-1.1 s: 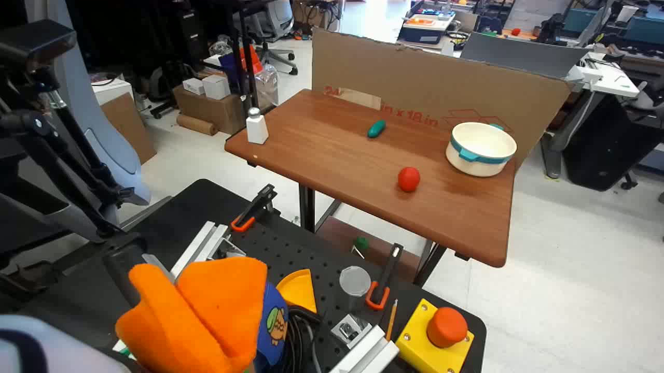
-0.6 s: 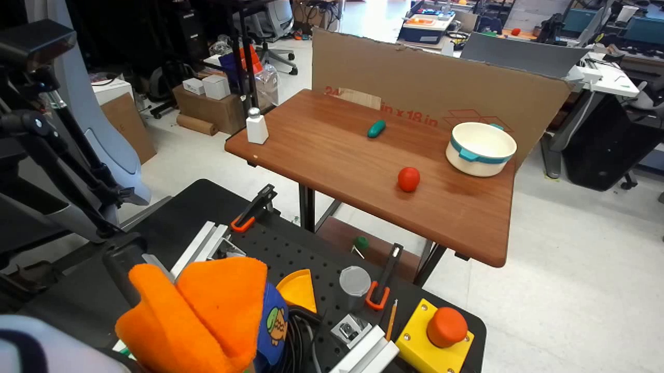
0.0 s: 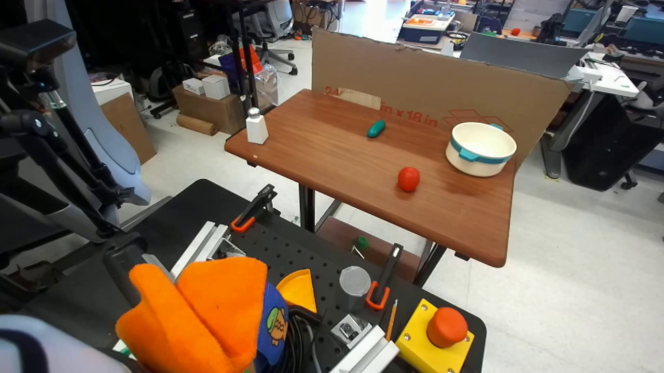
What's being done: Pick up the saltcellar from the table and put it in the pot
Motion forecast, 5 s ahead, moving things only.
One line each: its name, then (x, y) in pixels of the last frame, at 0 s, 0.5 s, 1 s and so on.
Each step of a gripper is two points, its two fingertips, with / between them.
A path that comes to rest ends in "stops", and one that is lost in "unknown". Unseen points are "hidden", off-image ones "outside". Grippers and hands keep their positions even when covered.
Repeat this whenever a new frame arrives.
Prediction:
white saltcellar with silver cap: (256, 126) (256, 126) (256, 126) (256, 126) (256, 126) (256, 126) (261, 126) (301, 101) (375, 66) (462, 37) (502, 47)
gripper: outside (392, 10)/outside (318, 88)/(270, 80) (288, 101)/(246, 94) (280, 110)/(242, 106) (269, 122)/(235, 118) (268, 128)/(248, 126) (305, 112)/(291, 113) (388, 44)/(369, 46) (500, 1)/(472, 6) (522, 62)/(494, 65)

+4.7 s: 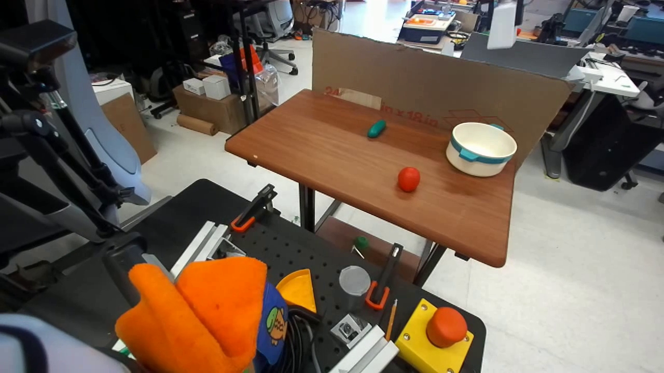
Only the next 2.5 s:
white saltcellar with silver cap: (503, 24) (501, 67) (496, 97) (488, 117) (484, 135) (486, 145)
gripper: (522, 26)/(492, 31) (518, 84)/(492, 86) (510, 103)/(486, 102) (494, 123)/(474, 119) (497, 143)/(479, 138) (498, 155)/(475, 149)

